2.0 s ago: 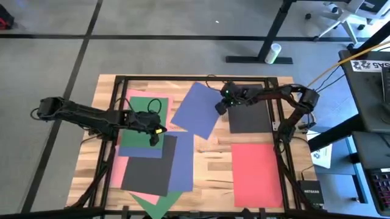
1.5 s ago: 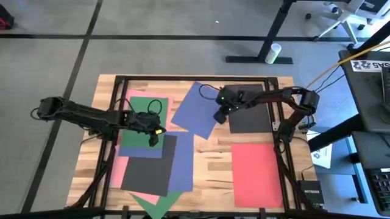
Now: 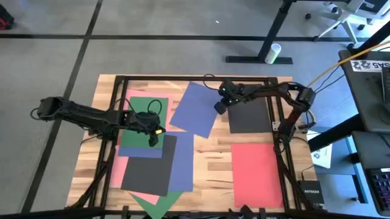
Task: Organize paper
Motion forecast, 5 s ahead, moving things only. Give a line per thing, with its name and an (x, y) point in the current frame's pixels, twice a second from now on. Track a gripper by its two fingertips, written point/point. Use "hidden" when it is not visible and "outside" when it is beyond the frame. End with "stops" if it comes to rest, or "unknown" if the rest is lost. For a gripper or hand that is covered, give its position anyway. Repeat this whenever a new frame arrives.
right gripper: (220, 99)/(221, 96) (212, 99)/(212, 96) (207, 101)/(208, 99) (209, 101)/(210, 99) (209, 106)/(210, 103) (211, 111)/(211, 109) (211, 111)/(212, 109) (211, 111)/(212, 109) (211, 111)/(212, 109) stops

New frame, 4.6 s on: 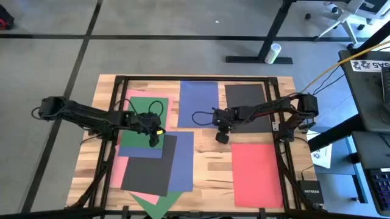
left gripper: (165, 131)/(165, 130) (165, 131)/(165, 130) (165, 131)/(165, 130) (165, 131)/(165, 130) (165, 131)/(165, 130) (165, 131)/(165, 130) (165, 132)/(165, 130) (164, 133)/(164, 131) (163, 137)/(163, 135) (162, 145)/(162, 143) (161, 150)/(161, 148)
right gripper: (212, 109)/(213, 108) (214, 108)/(214, 107) (213, 109)/(214, 107) (211, 114)/(212, 113) (208, 119)/(210, 117) (207, 120)/(209, 118) (205, 125)/(206, 123) (204, 125)/(206, 123) (202, 128)/(204, 127) (194, 143)/(194, 141) (182, 154)/(182, 151)

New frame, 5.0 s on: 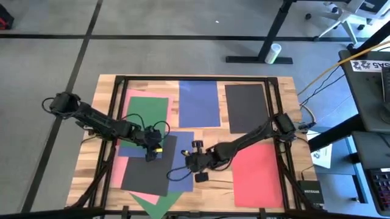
right gripper: (182, 154)/(182, 151) (183, 179)/(183, 176) (181, 189)/(180, 185) (180, 192)/(180, 189) (180, 193)/(180, 189) (181, 191)/(180, 188) (181, 189)/(181, 187) (182, 191)/(181, 188) (181, 190)/(180, 187) stops

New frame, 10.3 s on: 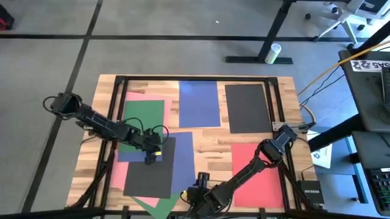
blue paper sheet: (173, 162) (173, 162) (173, 161) (174, 161) (173, 161) (173, 161) (172, 163) (172, 164) (182, 159) (188, 156) (197, 145)
left gripper: (160, 153)/(160, 151) (160, 153)/(160, 151) (160, 153)/(160, 151) (160, 153)/(160, 151) (160, 153)/(160, 151) (160, 153)/(160, 151) (159, 156)/(159, 154) (157, 158)/(157, 156) (155, 160)/(155, 158) stops
right gripper: (183, 194)/(183, 190) (183, 192)/(182, 188) (182, 190)/(182, 186) (182, 191)/(181, 187) (179, 195)/(178, 191) (176, 190)/(175, 187) (176, 191)/(175, 188) (175, 191)/(175, 189) (181, 186)/(181, 184) (187, 176)/(187, 175) (189, 158)/(189, 156)

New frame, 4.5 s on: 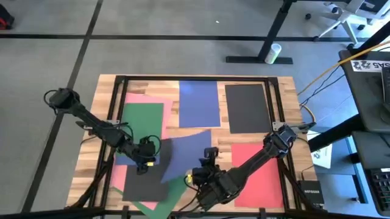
blue paper sheet: (188, 156) (197, 145) (193, 130) (190, 118) (189, 120) (192, 125) (199, 133) (200, 137) (207, 144) (225, 139) (224, 131)
right gripper: (187, 176)/(187, 175) (189, 158)/(189, 156) (185, 140)/(186, 138) (182, 126)/(183, 124) (181, 127)/(181, 125) (182, 137)/(182, 136) (187, 160)/(187, 158) (189, 160)/(189, 158) (193, 164)/(193, 162) (200, 160)/(200, 158) (196, 152)/(196, 151)

